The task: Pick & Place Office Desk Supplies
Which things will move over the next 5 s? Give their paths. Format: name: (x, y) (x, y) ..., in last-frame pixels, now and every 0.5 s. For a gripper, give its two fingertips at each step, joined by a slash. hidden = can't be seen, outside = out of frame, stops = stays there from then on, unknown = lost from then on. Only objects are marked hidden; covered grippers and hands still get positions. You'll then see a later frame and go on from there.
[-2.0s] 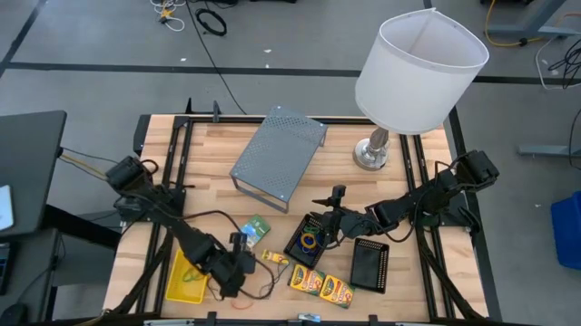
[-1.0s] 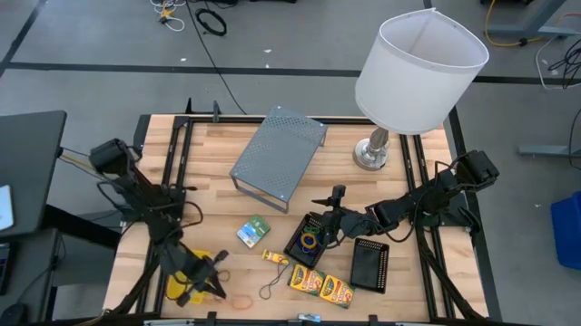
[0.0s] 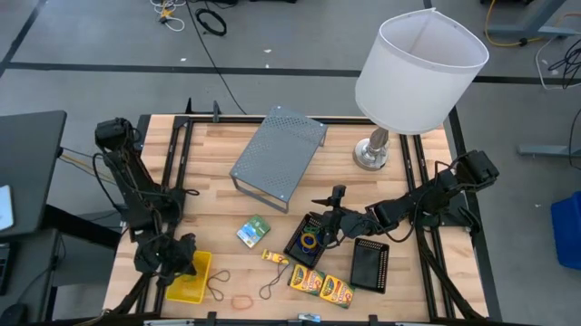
brown rubber band: (218, 284) (218, 284) (218, 284) (218, 284) (218, 284) (218, 285) (218, 285) hidden (223, 283) (210, 281) (198, 278)
robot's left gripper: (195, 274)/(195, 276) (199, 269)/(196, 278) (210, 265)/(206, 277) (223, 257)/(220, 270) (226, 262)/(223, 275) (231, 261)/(229, 269) (233, 264)/(233, 264) (241, 268)/(241, 268) (235, 291)/(235, 291) (211, 291)/(211, 291) (190, 281)/(190, 281)

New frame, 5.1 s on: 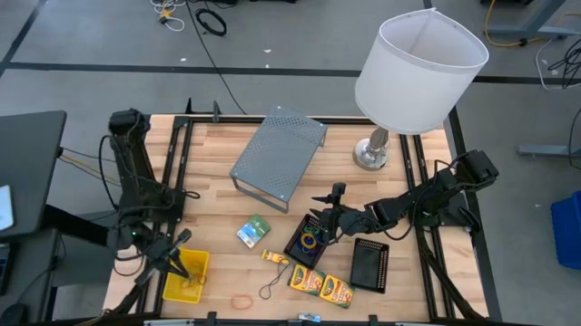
brown rubber band: (195, 278) (195, 276) (193, 272) (193, 270) (195, 266) (197, 255) (198, 256) (198, 258) (198, 258) hidden hidden
robot's left gripper: (188, 278)/(188, 278) (185, 270)/(185, 270) (187, 266)/(187, 267) (194, 258)/(190, 265) (198, 251)/(191, 265) (201, 234)/(198, 247) (203, 240)/(199, 253) (205, 250)/(199, 263) (226, 256)/(220, 271) (242, 277)/(237, 292) (246, 284)/(241, 298)

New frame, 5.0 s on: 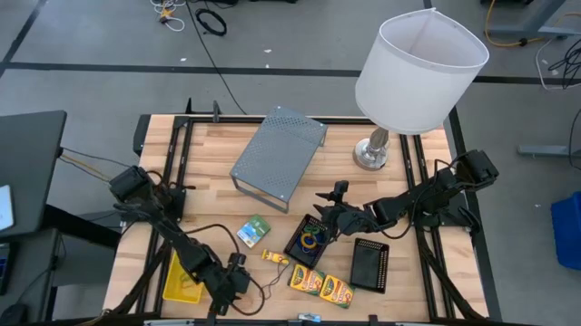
orange rubber band: (241, 301) (243, 297) (244, 293) (246, 290) (246, 290) (246, 290) hidden hidden hidden hidden hidden
robot's left gripper: (246, 284)/(241, 298) (247, 287)/(244, 298) (247, 285)/(247, 285) (247, 286)/(247, 286) (249, 285)/(249, 286) (252, 277)/(249, 288) (251, 274)/(249, 282) (249, 288)/(249, 288) (246, 320)/(246, 321) (229, 315)/(229, 315) (211, 290)/(211, 290)

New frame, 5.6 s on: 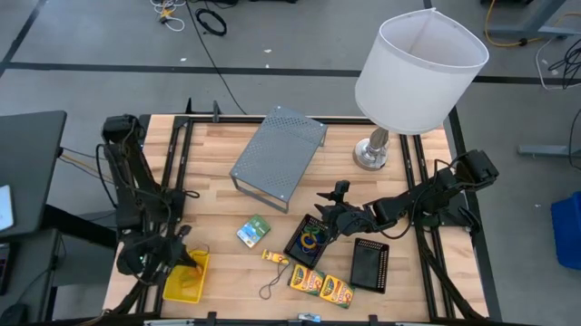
robot's left gripper: (196, 266)/(196, 266) (191, 265)/(190, 268) (197, 257)/(193, 268) (213, 251)/(209, 264) (243, 250)/(239, 263) (268, 269)/(265, 281) (275, 272)/(274, 283) (274, 268)/(275, 279) (281, 265)/(281, 275) (274, 274)/(274, 284) (274, 271)/(275, 281)
robot's right gripper: (314, 204)/(317, 194) (314, 204)/(317, 194) (314, 204)/(317, 194) (312, 209)/(314, 198) (306, 227)/(306, 215) (309, 217)/(311, 205) stops

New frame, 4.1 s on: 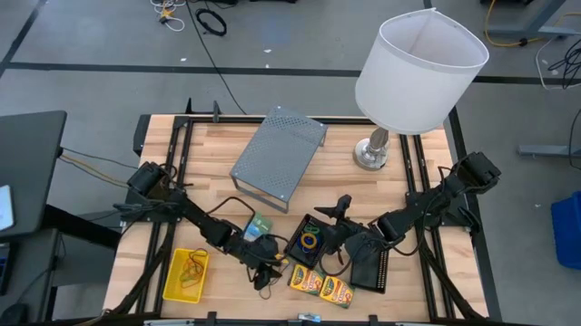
robot's left gripper: (281, 265)/(282, 275) (271, 278)/(271, 288) (276, 267)/(278, 277) (276, 265)/(277, 275) (276, 266)/(277, 277) (282, 266)/(283, 274) (275, 275)/(275, 275) (259, 275)/(259, 275) (223, 273)/(223, 273) (248, 278)/(247, 281) (275, 277)/(269, 292)

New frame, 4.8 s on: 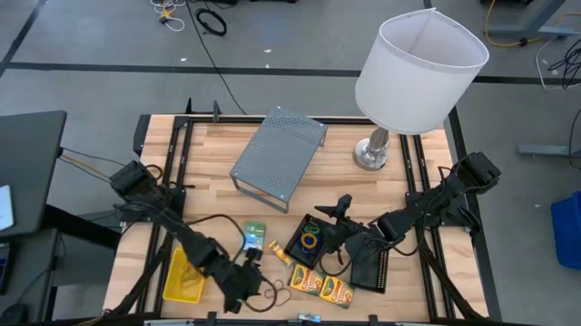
black rubber band: (277, 292) (277, 292) (277, 292) (276, 291) (270, 292) (259, 297) (249, 302) (221, 289) (193, 276) stops
robot's left gripper: (266, 280)/(261, 293) (280, 282)/(273, 295) (285, 281)/(280, 292) (279, 281)/(279, 281) (273, 284)/(273, 284) (267, 324)/(267, 324) (242, 306)/(242, 306) (205, 293)/(205, 293) (188, 277)/(188, 277) stops

